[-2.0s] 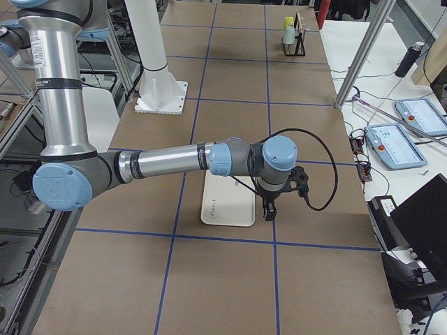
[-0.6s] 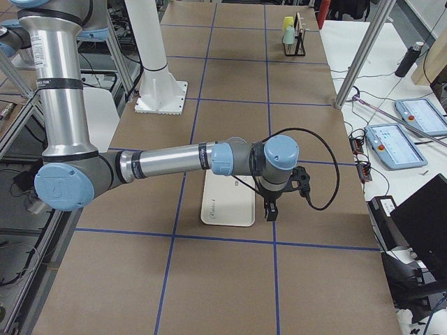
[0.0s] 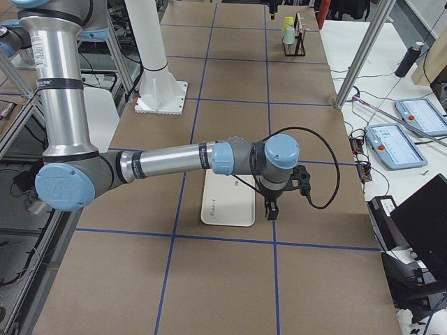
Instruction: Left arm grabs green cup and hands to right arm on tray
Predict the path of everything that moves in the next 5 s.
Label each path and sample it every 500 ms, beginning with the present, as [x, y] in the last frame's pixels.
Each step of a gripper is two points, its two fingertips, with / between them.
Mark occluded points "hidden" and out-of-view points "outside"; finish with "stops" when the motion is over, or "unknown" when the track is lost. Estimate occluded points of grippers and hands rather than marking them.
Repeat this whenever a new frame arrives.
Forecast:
robot's left gripper: [276, 14]/[273, 21] [281, 22]/[282, 28] [285, 21]/[288, 27] [285, 27]/[289, 33] [284, 29]/[288, 35] [284, 30]/[288, 37] [286, 31]/[289, 37] [288, 29]/[292, 36] [289, 29]/[293, 36] stops

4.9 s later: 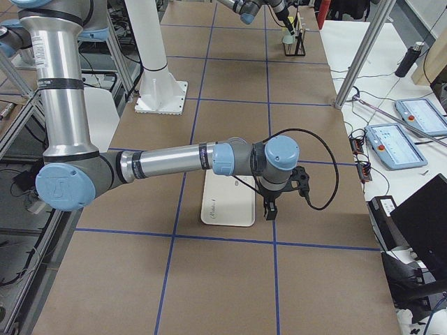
pale green cup: [288, 36] [289, 32] [290, 28] [289, 21] [288, 13] [282, 12] [274, 15] [266, 18] [256, 24] [247, 30] [240, 33]
robot's left gripper: [291, 30]/[294, 34] [293, 26]/[296, 30] [293, 24]/[295, 28] [289, 14]/[292, 17] [290, 5]/[293, 9] [292, 5]/[296, 8] [287, 11]/[294, 8] [267, 17]/[276, 13] [249, 30]/[259, 26] [241, 34]/[251, 32] [239, 33]/[250, 31]
robot's right gripper: [263, 191]/[267, 215] [263, 191]/[267, 215] [263, 190]/[267, 215] [264, 188]/[269, 211] [282, 173]/[288, 193] [293, 129]/[294, 149] [281, 91]/[280, 112] [259, 66]/[257, 86] [243, 51]/[242, 70] [233, 43]/[233, 61] [232, 40]/[232, 58]

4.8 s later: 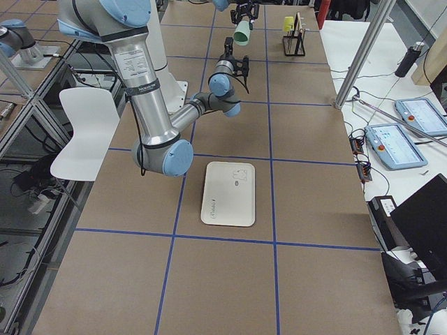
pale green cup: [242, 33] [239, 34] [235, 34] stops
robot's left gripper: [240, 34]/[251, 31] [238, 33]/[249, 31] [233, 35]/[244, 33] stops
robot's right gripper: [231, 41]/[232, 59] [233, 39]/[233, 57] [234, 39]/[234, 57] [233, 40]/[233, 57] [232, 39]/[233, 54] [233, 39]/[233, 53] [234, 40]/[234, 50] stops

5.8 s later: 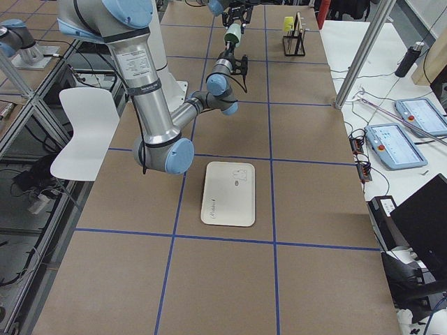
pale green cup: [233, 35] [239, 42] [245, 49] [252, 58] [266, 78] [280, 99] [287, 118] [269, 136] [251, 153] [238, 168] [234, 176]
robot's left gripper: [230, 37]/[242, 35] [228, 35]/[244, 31] [228, 34]/[244, 31] [228, 34]/[244, 31] [232, 39]/[246, 35] [244, 44]/[253, 40] [264, 39]/[269, 36] [273, 26]/[277, 26] [272, 13]/[273, 17] [270, 11]/[271, 16] [267, 7]/[266, 13]
robot's right gripper: [234, 44]/[234, 47] [234, 45]/[234, 46] [236, 48]/[236, 49] [253, 65]/[253, 66] [274, 89]/[274, 90] [285, 109]/[285, 109] [290, 124]/[291, 125] [276, 143]/[276, 144] [252, 167]/[252, 168] [239, 171]/[240, 171] [237, 181]/[238, 181]

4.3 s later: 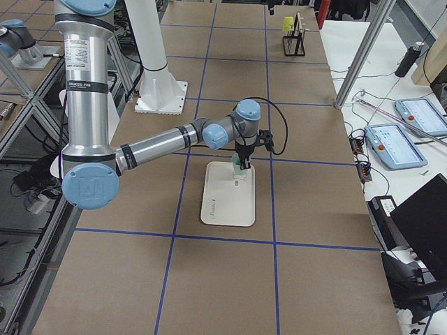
pale green cup: [239, 165] [235, 173] [234, 179] [235, 182] [235, 184] [235, 184] hidden hidden hidden hidden hidden
robot's left gripper: [271, 12]/[272, 16] [268, 9]/[268, 14] [266, 5]/[265, 12] [267, 1]/[265, 8] outside/[264, 6] outside/[257, 1] outside outside/[246, 2] outside/[245, 3] outside/[246, 2] outside
robot's right gripper: [243, 169]/[243, 169] [238, 178]/[238, 178] [237, 185]/[238, 186] [239, 181]/[241, 191] [244, 174]/[249, 194] [249, 181]/[254, 203] [247, 195]/[249, 220] [236, 208]/[235, 233] [238, 211]/[238, 237] [239, 215]/[238, 241] [241, 211]/[239, 237]

